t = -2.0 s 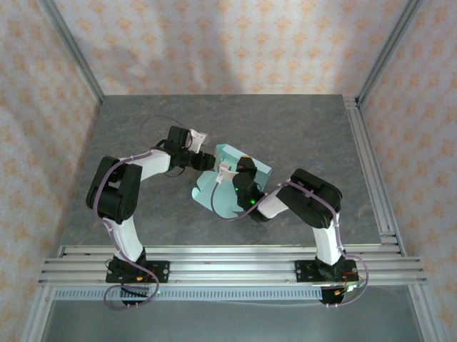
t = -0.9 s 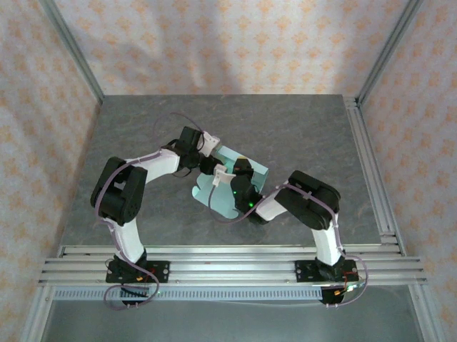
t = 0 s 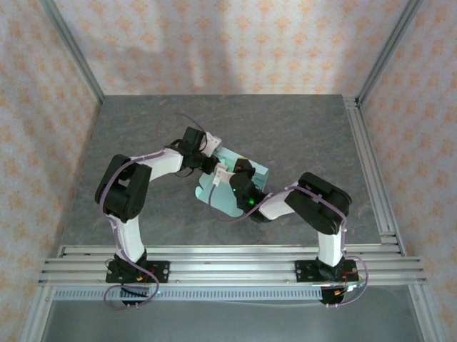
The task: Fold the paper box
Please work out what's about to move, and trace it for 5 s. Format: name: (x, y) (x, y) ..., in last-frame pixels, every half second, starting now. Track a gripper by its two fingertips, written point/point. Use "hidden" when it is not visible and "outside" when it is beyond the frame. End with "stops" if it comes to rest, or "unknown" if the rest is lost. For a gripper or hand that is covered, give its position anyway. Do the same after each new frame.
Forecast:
robot's left gripper: (217, 164)/(219, 165) (217, 164)/(218, 164) (216, 163)/(217, 163) (216, 166)/(216, 166) (221, 169)/(221, 170) (221, 169)/(221, 170) (221, 169)/(223, 170) (221, 168)/(225, 170) (220, 168)/(226, 171) (216, 167)/(222, 170) (218, 165)/(221, 166)
robot's right gripper: (241, 159)/(241, 159) (238, 167)/(242, 158) (236, 169)/(252, 155) (245, 135)/(266, 132) (234, 149)/(250, 153) (230, 154)/(243, 158) (230, 156)/(241, 158) stops

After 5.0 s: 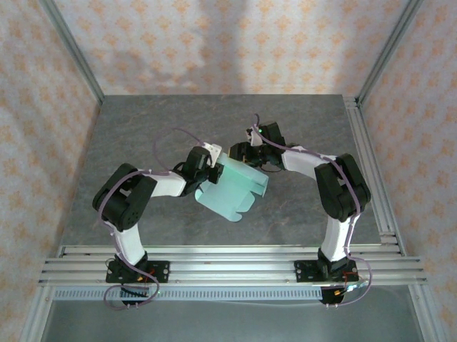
mint green paper box: (231, 187) (231, 187) (231, 187) (229, 187) (228, 188) (229, 187) (227, 187) (227, 186) (227, 185) (228, 180) (231, 176)
robot's right gripper: (229, 156)/(238, 159) (229, 155)/(238, 159) (226, 156)/(236, 161) (223, 158)/(229, 163) (225, 158)/(232, 163) (224, 157)/(232, 162) (225, 157)/(232, 161) (225, 156)/(232, 161) (224, 155)/(231, 160) (232, 147)/(244, 155) (245, 141)/(258, 148)

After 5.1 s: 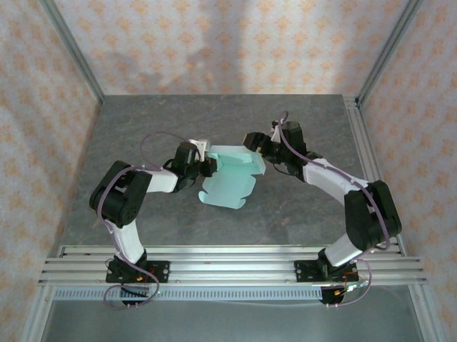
mint green paper box: (231, 175) (231, 175) (230, 159) (228, 144) (230, 143) (230, 143) (230, 144) (231, 150) (231, 150) (231, 150) (227, 150)
robot's left gripper: (216, 162)/(216, 163) (215, 162)/(216, 162) (208, 149)/(209, 149) (211, 139)/(211, 139) (215, 137)/(215, 137) (215, 137)/(215, 137) (215, 137)/(215, 137) (214, 141)/(214, 140) (214, 143)/(214, 143) (213, 143)/(213, 143) (207, 144)/(207, 144)
robot's right gripper: (245, 141)/(258, 148) (259, 138)/(274, 144) (281, 139)/(291, 147) (272, 139)/(277, 148) (259, 130)/(261, 137) (252, 130)/(253, 136) (251, 128)/(253, 134) (249, 135)/(250, 137) (250, 140)/(250, 140) (250, 141)/(251, 141) (259, 136)/(267, 144)

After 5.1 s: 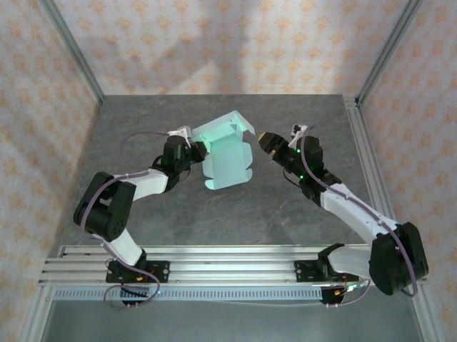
mint green paper box: (226, 150) (221, 151) (219, 154) stops
robot's left gripper: (204, 145)/(204, 145) (195, 143)/(195, 143) (192, 145)/(193, 145) stops
robot's right gripper: (262, 136)/(271, 144) (246, 123)/(262, 126) (226, 121)/(242, 119) (220, 125)/(233, 123) (221, 128)/(236, 127) (223, 130)/(231, 130) (223, 129)/(232, 129) (226, 127)/(235, 127) (224, 127)/(233, 128) (224, 127)/(228, 127) (222, 128)/(232, 129)

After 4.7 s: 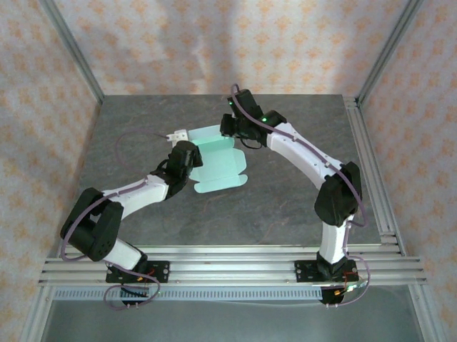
mint green paper box: (217, 158) (218, 157) (222, 155) (226, 154) (226, 153) (227, 153) (228, 150) (229, 147) stops
robot's left gripper: (190, 147)/(191, 147) (191, 147)/(192, 147) (197, 146)/(197, 146) (204, 144)/(204, 144) stops
robot's right gripper: (224, 127)/(227, 128) (226, 128)/(239, 129) (257, 117)/(269, 120) (242, 124)/(248, 124) (236, 134)/(242, 132) (236, 139)/(241, 136) (235, 132)/(240, 129) (235, 125)/(238, 123) (239, 118)/(239, 118) (239, 118)/(244, 115) (241, 114)/(241, 114)

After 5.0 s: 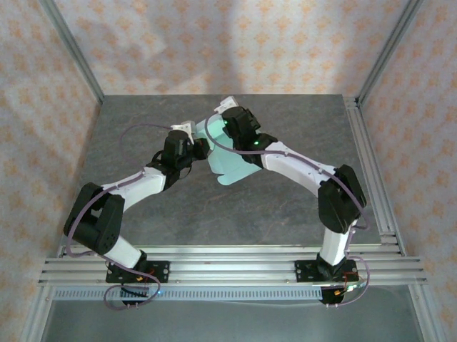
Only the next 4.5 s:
mint green paper box: (231, 147) (230, 148) (228, 149) (226, 150) (225, 154) (218, 163) (201, 181) (194, 190) (198, 185) (198, 184)
robot's left gripper: (206, 142)/(207, 142) (206, 142)/(207, 142) (205, 142)/(205, 142) (204, 144)/(204, 144) (203, 147)/(203, 147) (192, 143)/(193, 143) (182, 167)/(182, 167) (177, 176)/(182, 178) (176, 165)/(191, 171) (138, 147)/(164, 143)
robot's right gripper: (241, 114)/(241, 114) (240, 112)/(241, 112) (237, 117)/(245, 114) (236, 127)/(254, 118) (251, 119)/(270, 112) (249, 128)/(267, 122) (250, 133)/(267, 127) (247, 136)/(265, 130) (239, 146)/(255, 139) (216, 158)/(230, 149)

